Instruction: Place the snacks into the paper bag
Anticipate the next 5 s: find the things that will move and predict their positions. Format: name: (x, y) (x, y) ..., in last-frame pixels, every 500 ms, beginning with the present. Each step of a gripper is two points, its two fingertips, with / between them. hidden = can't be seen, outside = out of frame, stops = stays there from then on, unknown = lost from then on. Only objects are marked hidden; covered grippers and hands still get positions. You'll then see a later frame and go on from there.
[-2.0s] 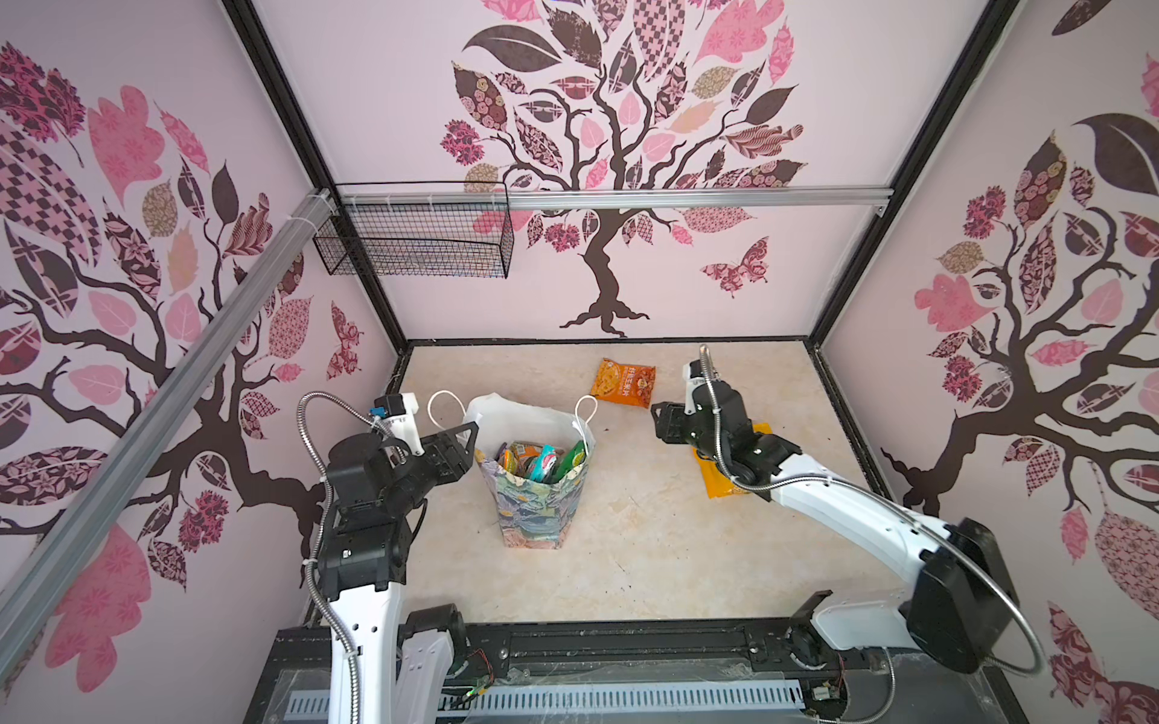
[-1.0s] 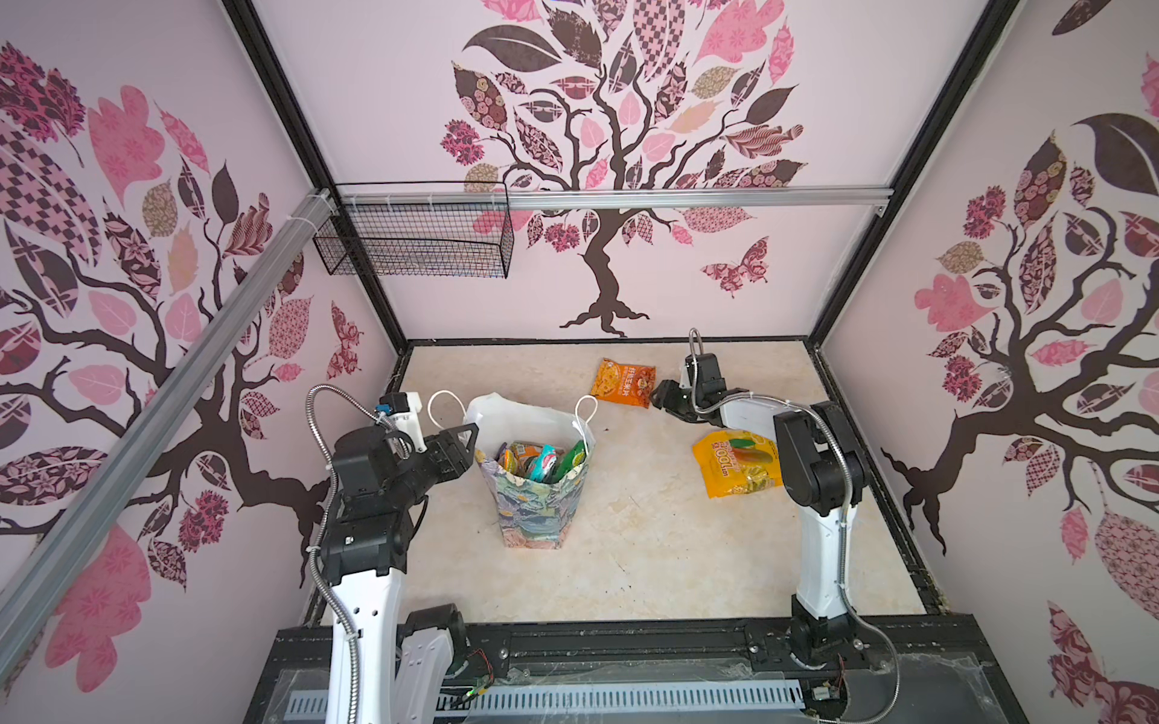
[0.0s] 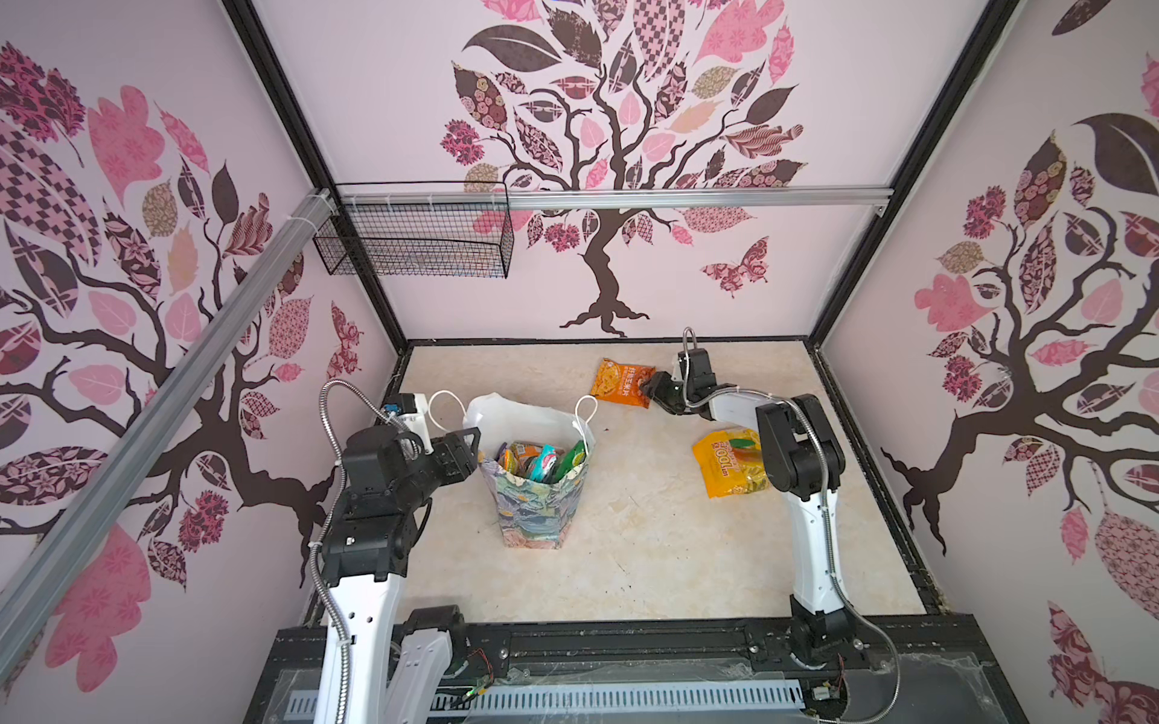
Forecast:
orange snack packet: (623, 382) (622, 381) (621, 380) (625, 389) (630, 398) (635, 394) (644, 372) (647, 365) (648, 362) (635, 337) (609, 324)
right gripper: (645, 378)/(639, 391) (646, 383)/(641, 392) (646, 389)/(643, 395) (650, 397)/(646, 402) (654, 405)/(650, 410) (657, 396)/(655, 402) (660, 374)/(658, 379) (663, 368)/(661, 374) (664, 367)/(663, 373) (653, 346)/(651, 352) (628, 336)/(626, 342)

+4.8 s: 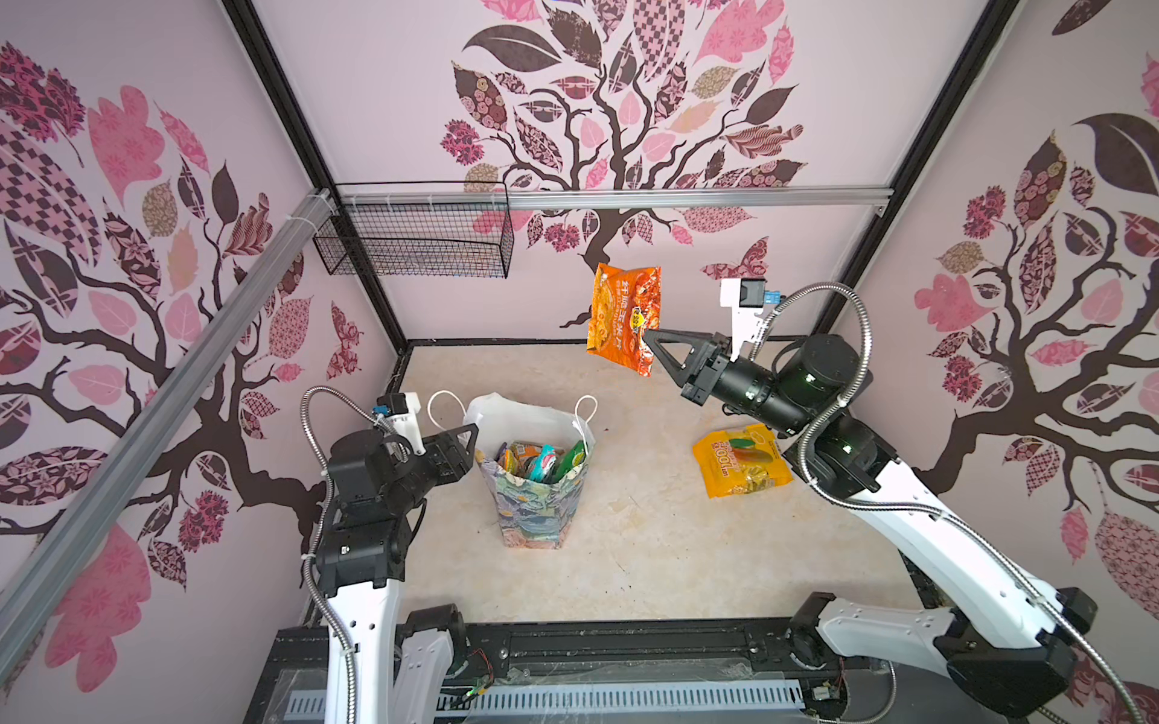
orange snack packet: (625, 319) (577, 336) (561, 376) (554, 400) (547, 425) (540, 442) (540, 440) (527, 443) (516, 447) stops
right gripper: (645, 331)/(643, 337) (594, 347)/(592, 352) (575, 383)/(575, 388) (566, 402)/(566, 408) (558, 424)/(558, 429) (543, 433)/(543, 438) (547, 420)/(549, 427) (553, 404)/(560, 416) (576, 422)/(581, 433) (571, 410)/(578, 421) (576, 410)/(582, 420)

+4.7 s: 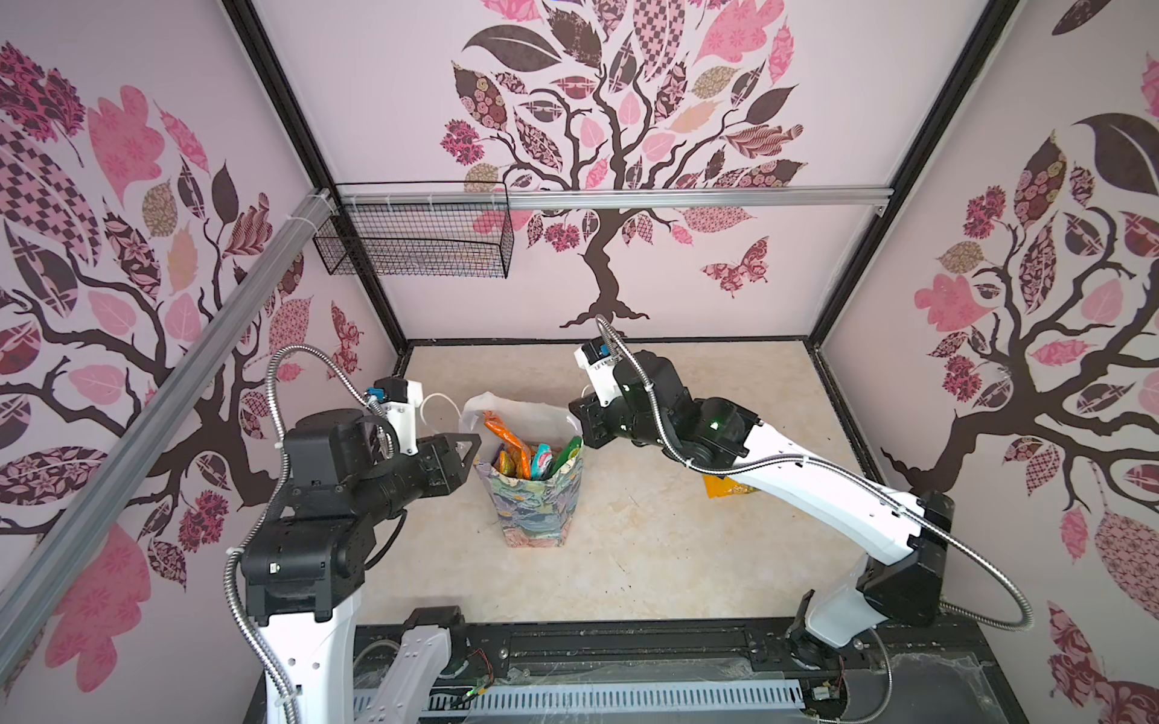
left gripper: (478, 436)/(476, 447) (495, 442)/(491, 450) (512, 448)/(505, 453) (527, 452)/(518, 456) (527, 451)/(518, 454) (531, 451)/(519, 453) (535, 452)/(520, 453) (540, 459)/(523, 459) (543, 458)/(525, 458) (528, 450)/(514, 448) (515, 442)/(504, 438)
right gripper: (570, 404)/(578, 414) (579, 412)/(585, 422) (587, 421)/(592, 430) stops

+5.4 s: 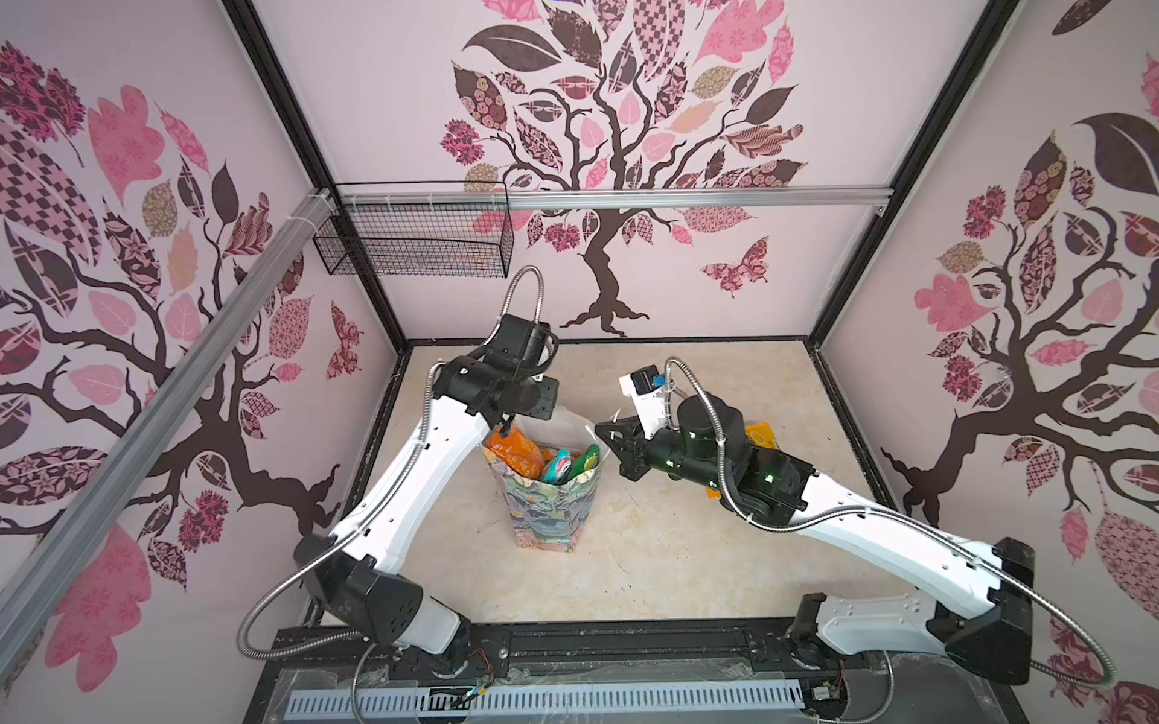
left gripper: (509, 434)/(502, 431) (494, 387)/(494, 424) (474, 398)/(477, 432) (473, 397)/(470, 421) (483, 393)/(474, 413) (485, 393)/(479, 406) (485, 393)/(480, 403) (483, 393)/(480, 401) stops
right gripper: (594, 427)/(598, 434) (619, 389)/(603, 402) (663, 404)/(667, 424) (710, 453)/(711, 483) (698, 458)/(700, 489) (703, 466)/(701, 494) (715, 484)/(707, 507) (719, 482)/(711, 504) (726, 478)/(715, 502) (725, 475)/(712, 497) (722, 471)/(713, 487)

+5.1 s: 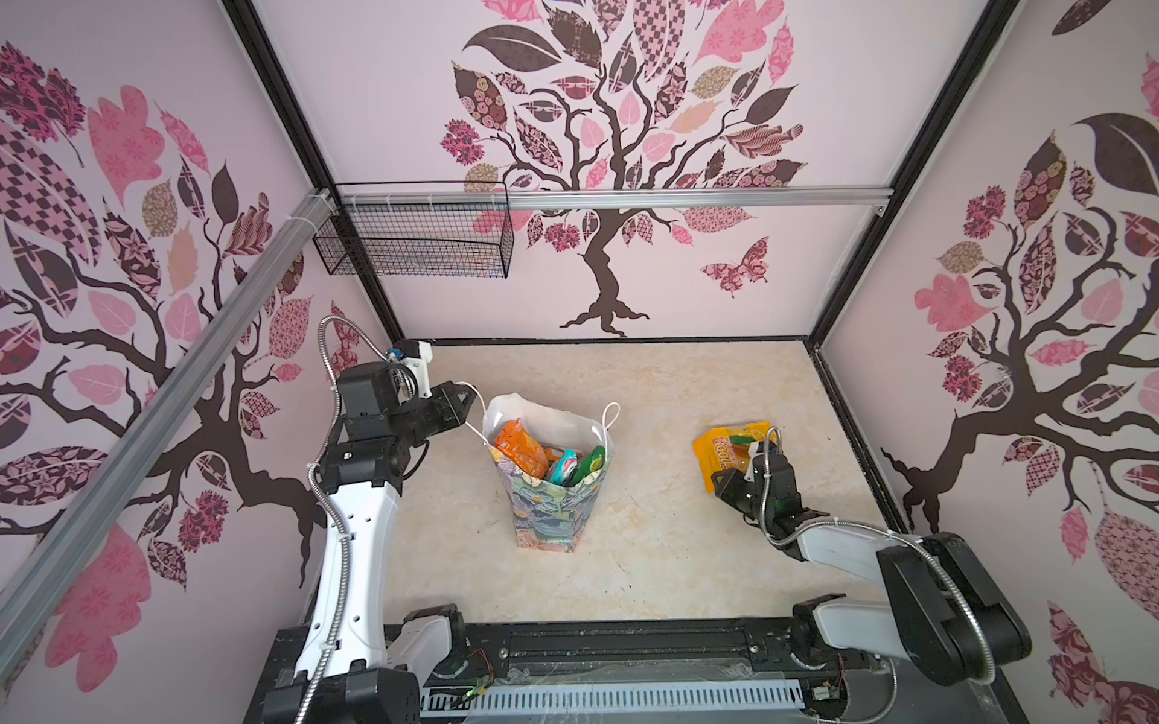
yellow snack packet: (741, 456) (744, 461) (748, 466) (752, 472) (751, 458) (739, 413) (728, 367) (633, 367) (571, 383) (542, 395) (536, 409)
right gripper: (721, 471)/(713, 483) (723, 472)/(718, 482) (726, 468)/(723, 477) (730, 460)/(727, 467) (731, 436)/(728, 443) (721, 388)/(718, 395) (710, 340)/(708, 348) (614, 347)/(612, 354) (553, 365)/(552, 371) (522, 377)/(521, 383) (510, 391)/(508, 396)

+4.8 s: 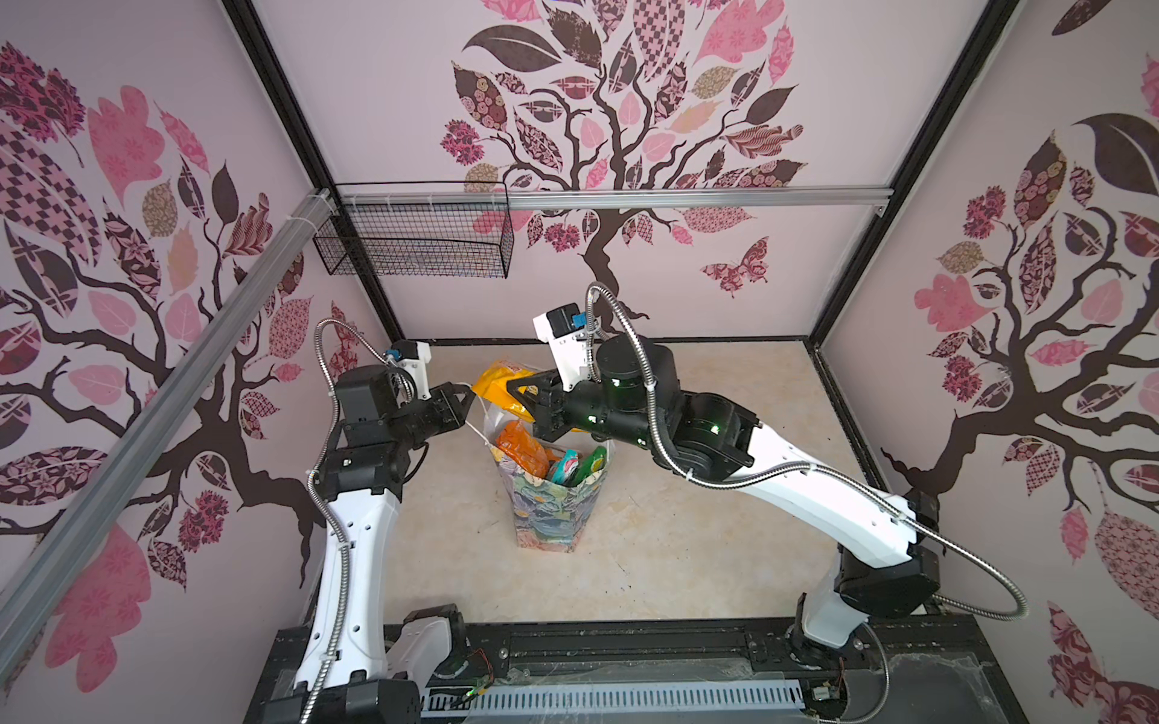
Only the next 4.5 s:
yellow snack packet: (532, 400) (541, 424) (549, 420) (548, 430) (547, 435) (547, 432) (546, 437) (544, 447) stops
right gripper: (509, 382)/(507, 387) (513, 404)/(511, 409) (520, 400)/(518, 407) (514, 419)/(515, 430) (511, 433)/(513, 446) (510, 438)/(514, 455) (502, 430)/(515, 451) (502, 421)/(520, 443) (511, 441)/(529, 462) (525, 450)/(545, 470)

